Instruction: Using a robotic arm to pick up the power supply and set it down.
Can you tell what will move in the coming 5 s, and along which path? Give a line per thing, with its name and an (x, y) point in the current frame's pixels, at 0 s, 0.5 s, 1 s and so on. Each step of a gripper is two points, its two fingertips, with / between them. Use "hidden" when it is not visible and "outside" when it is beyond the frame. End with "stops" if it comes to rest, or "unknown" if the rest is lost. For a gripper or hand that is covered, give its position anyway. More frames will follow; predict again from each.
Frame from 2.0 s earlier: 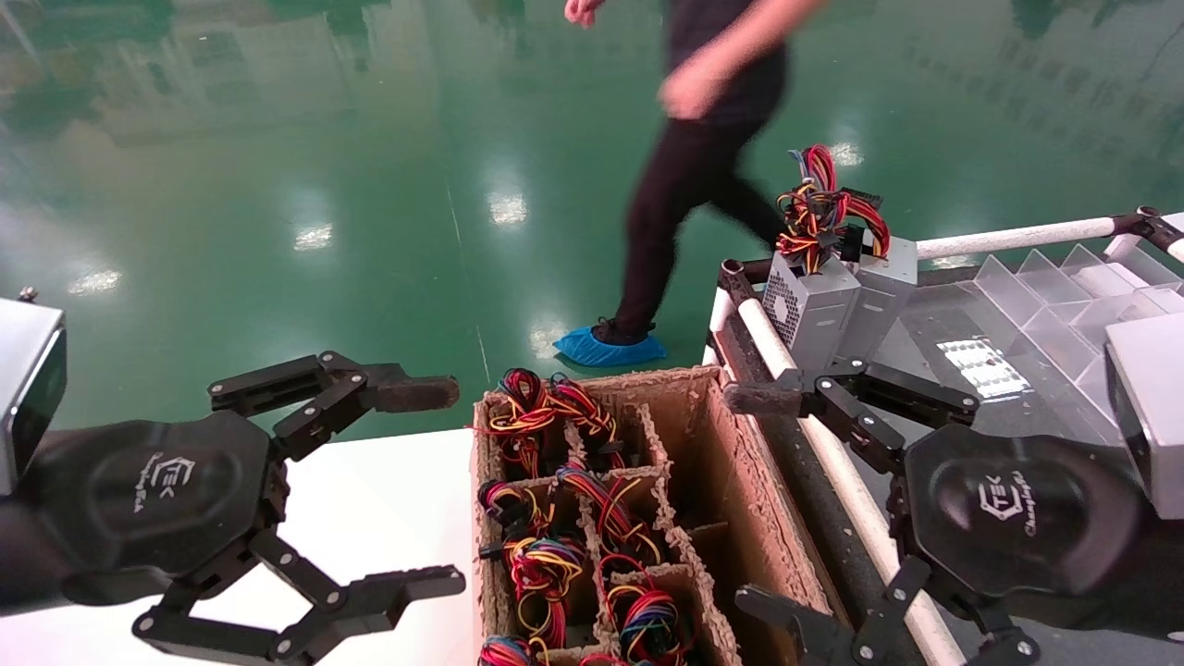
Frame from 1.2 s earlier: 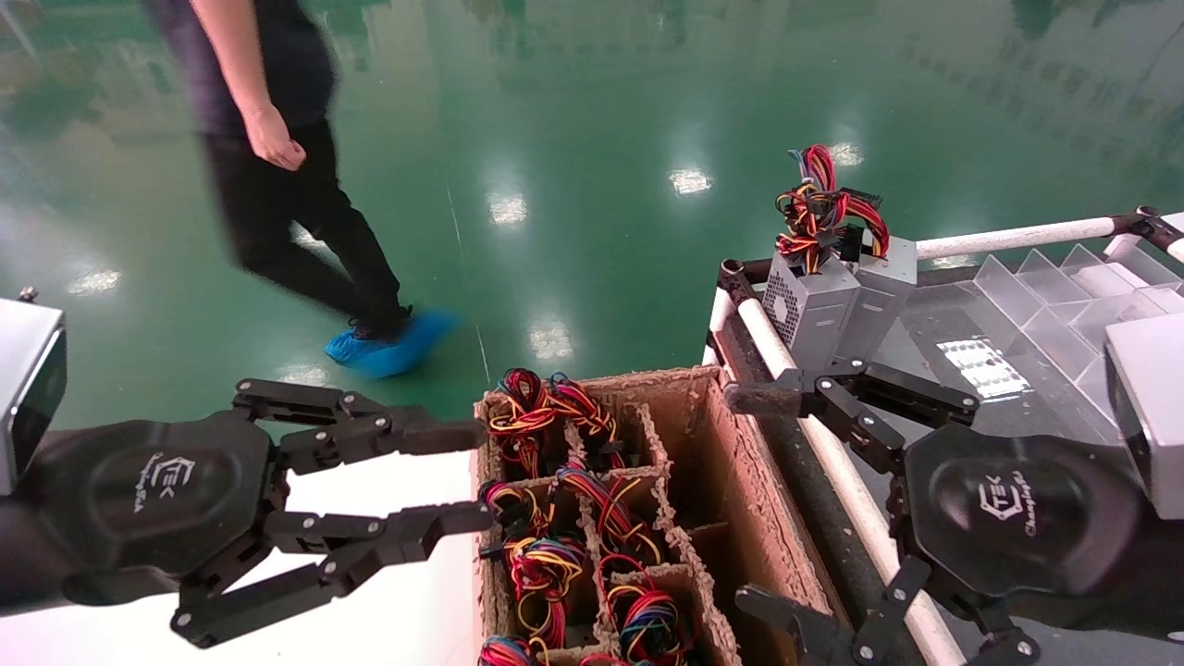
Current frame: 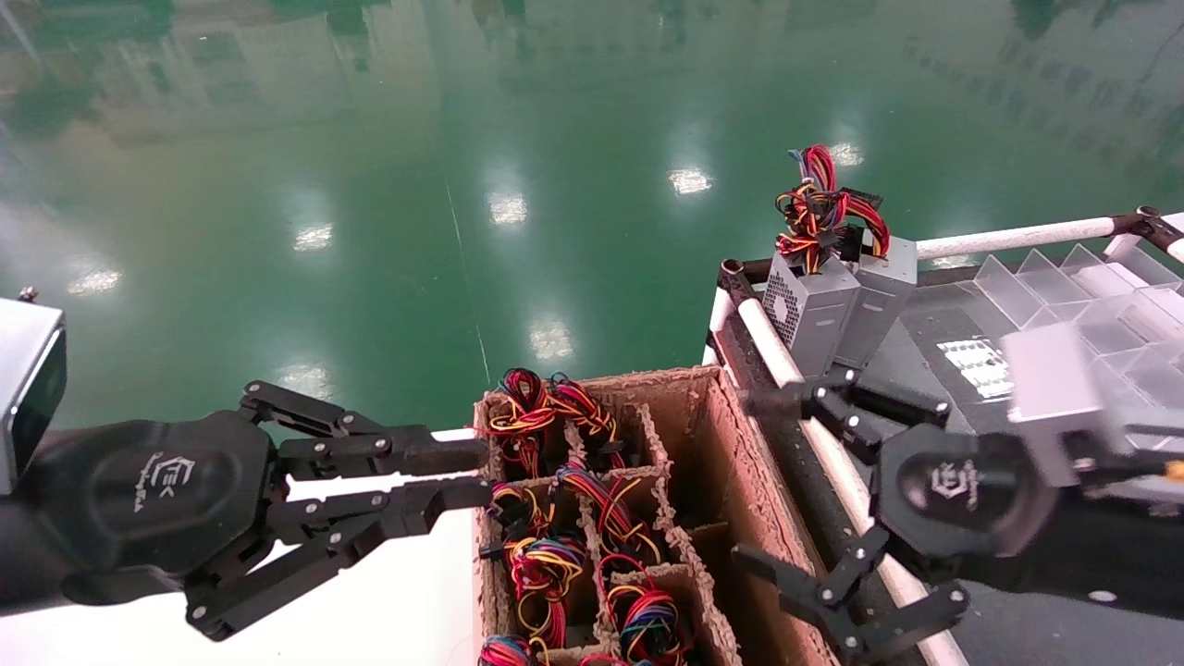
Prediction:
grey power supply with coloured cables: hidden hidden hidden hidden hidden hidden (651, 659) (684, 648) (756, 585) (827, 479) (891, 392)
robot's left gripper: (490, 482)/(490, 468) (487, 509)/(486, 443) (469, 556)/(471, 409) (451, 587)/(456, 390) stops
robot's right gripper: (714, 579)/(731, 447) outside/(711, 623) outside outside outside outside outside (672, 615)/(672, 607) (761, 470)/(762, 464) (873, 264)/(875, 260) (957, 138)/(960, 135)

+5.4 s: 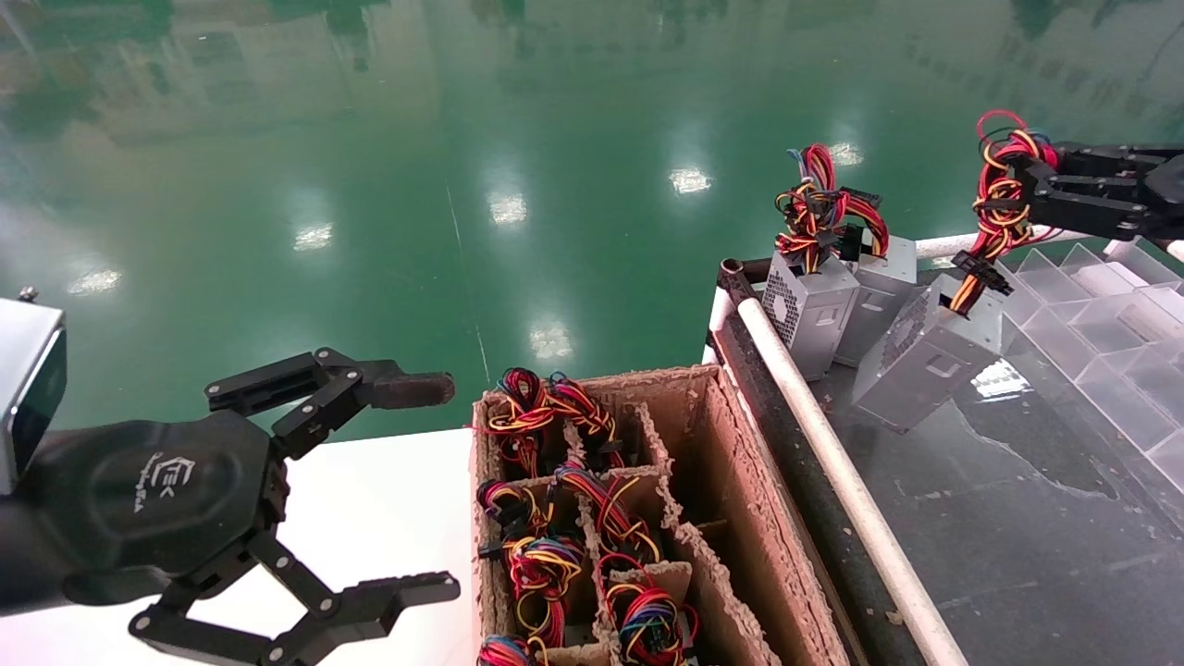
grey power supply with coloured cables: (942, 322) (944, 320) (1006, 283) (959, 283) (923, 266) (912, 270) (916, 272) (916, 274) stops
robot's right gripper: (994, 160)/(997, 158) (1011, 169)/(1014, 167) (1054, 142)/(1058, 141) (1012, 143)/(1016, 141) (933, 128)/(936, 126) (896, 145)/(899, 143) (897, 158)/(900, 156) (907, 167)/(921, 159) (916, 171)/(953, 153) (954, 86)/(1006, 81) (912, 113)/(963, 94)

